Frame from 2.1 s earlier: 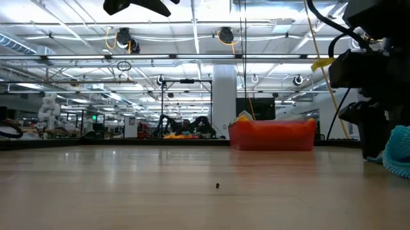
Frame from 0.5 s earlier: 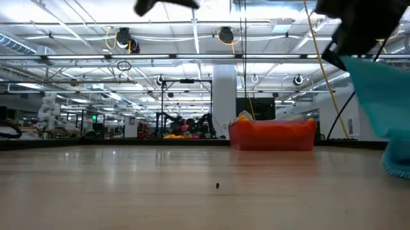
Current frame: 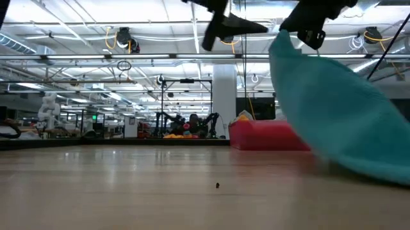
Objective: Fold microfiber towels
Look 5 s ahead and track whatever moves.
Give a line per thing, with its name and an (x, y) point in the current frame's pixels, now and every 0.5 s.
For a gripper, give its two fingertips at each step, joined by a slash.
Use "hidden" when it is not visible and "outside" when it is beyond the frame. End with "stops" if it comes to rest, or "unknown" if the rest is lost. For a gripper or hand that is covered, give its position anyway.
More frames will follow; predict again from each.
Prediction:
teal microfiber towel: (343, 116) (320, 125) (304, 125) (299, 128) (292, 123) (277, 116) (266, 115) (258, 117) (249, 116) (239, 110) (219, 110)
robot's left gripper: (267, 27)/outside (266, 56)/(273, 46) (268, 46)/(268, 45) (267, 50)/(267, 50) (273, 10)/(273, 9) (250, 5)/(250, 4) outside outside outside (213, 5)/(213, 4) (220, 12)/(221, 10)
robot's right gripper: (281, 31)/(281, 31) (268, 24)/(268, 24) (279, 20)/(279, 21) (289, 37)/(284, 51) (268, 15)/(256, 41) (244, 17)/(230, 39) outside/(218, 15) outside/(209, 10) (218, 4)/(207, 12) (226, 4)/(225, 5) (247, 6)/(247, 6)

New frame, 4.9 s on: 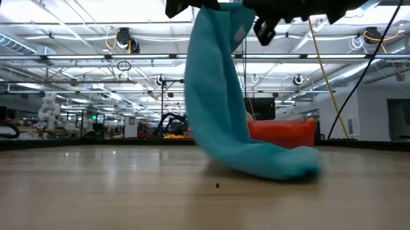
teal microfiber towel: (231, 105) (227, 117) (230, 123) (234, 126) (239, 127) (242, 128) (242, 128) (243, 127) (243, 126) (243, 112) (243, 71)
robot's left gripper: (216, 11)/(217, 9) (216, 46)/(224, 38) (222, 80)/(232, 67) (239, 134)/(248, 131) (248, 134)/(260, 133) (253, 139)/(265, 135) (248, 146)/(261, 144) (256, 146)/(270, 143) (257, 147)/(262, 146) (237, 73)/(237, 73) outside
robot's right gripper: (241, 5)/(241, 5) (266, 24)/(266, 24) (259, 50)/(259, 50) (258, 55)/(258, 55) (258, 59)/(258, 59) (256, 64)/(256, 64) (256, 64)/(256, 64) (255, 63)/(255, 63) (255, 63)/(255, 63) (264, 47)/(264, 47) outside

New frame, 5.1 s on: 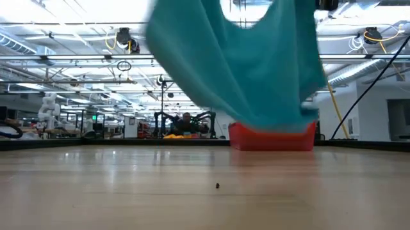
teal microfiber towel: (243, 61) (256, 19) (236, 96) (144, 43) (179, 48) (240, 132) (240, 131) (246, 142) (251, 151) stops
robot's left gripper: outside outside (155, 14)/(155, 14) outside (154, 22)/(154, 21) (163, 73)/(163, 72) (139, 77)/(139, 76) (129, 106)/(129, 105) (122, 106)/(120, 92) (147, 123)/(147, 116) (137, 141)/(137, 138)
robot's right gripper: outside outside (306, 28)/(306, 28) outside (307, 25)/(307, 25) (298, 89)/(298, 89) (322, 92)/(322, 92) (360, 113)/(360, 113) (378, 99)/(373, 115) (362, 69)/(359, 90) (302, 45)/(300, 65)

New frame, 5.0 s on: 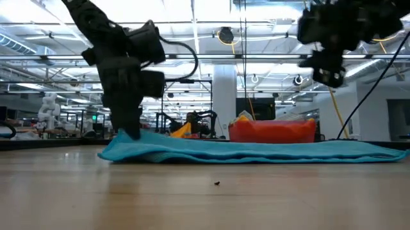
teal microfiber towel: (250, 151) (226, 140) (222, 135) (223, 133) (232, 127) (252, 116) (266, 101) (277, 83) (265, 68) (248, 54) (268, 60)
robot's left gripper: (137, 141)/(137, 138) (165, 85)/(165, 84) (174, 71)/(174, 70) (180, 66)/(180, 65) (175, 68)/(177, 59) (153, 83)/(158, 69) (192, 70)/(198, 52) (199, 61)/(206, 40) (218, 88)/(223, 68) outside outside
robot's right gripper: (302, 45)/(300, 65) (206, 55)/(207, 68) (187, 68)/(183, 84) (181, 71)/(179, 78) (193, 60)/(193, 61) (218, 46)/(218, 46) (238, 22)/(238, 22) outside outside outside outside

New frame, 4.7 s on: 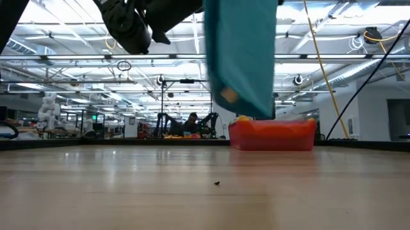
teal microfiber towel: (241, 48) (287, 67) (323, 83) (323, 83) (323, 83) (321, 83) (302, 78) (263, 69) (276, 101) (265, 131) (281, 123)
robot's left gripper: outside (249, 13)/outside (233, 31)/(241, 6) (236, 69)/(248, 34) (265, 71)/(266, 34) (284, 34)/(284, 32) outside outside (211, 2)/(211, 2) (211, 86)/(211, 86) (207, 53)/(215, 36)
robot's right gripper: outside outside outside outside outside outside outside outside (244, 7)/(244, 7) (232, 84)/(232, 84) (244, 43)/(244, 44)

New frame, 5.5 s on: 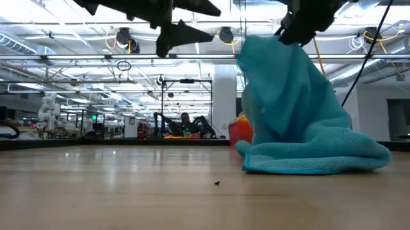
teal microfiber towel: (301, 116) (304, 116) (306, 116) (306, 116) (303, 110) (296, 101) (290, 94) (274, 97) (243, 87) (242, 77) (240, 66)
robot's left gripper: (213, 39)/(219, 15) (257, 30)/outside (278, 47)/(293, 16) (270, 61)/(287, 37) (274, 56)/(284, 42) (275, 7)/(276, 4) outside outside outside outside outside
robot's right gripper: (280, 42)/(280, 42) (295, 47)/(295, 47) (301, 48)/(300, 48) (284, 45)/(284, 45) (277, 35)/(277, 35) (288, 12)/(288, 12) outside/(279, 5) (291, 16)/(287, 41) (311, 95)/(305, 109) (292, 132)/(287, 139) (278, 117)/(278, 118)

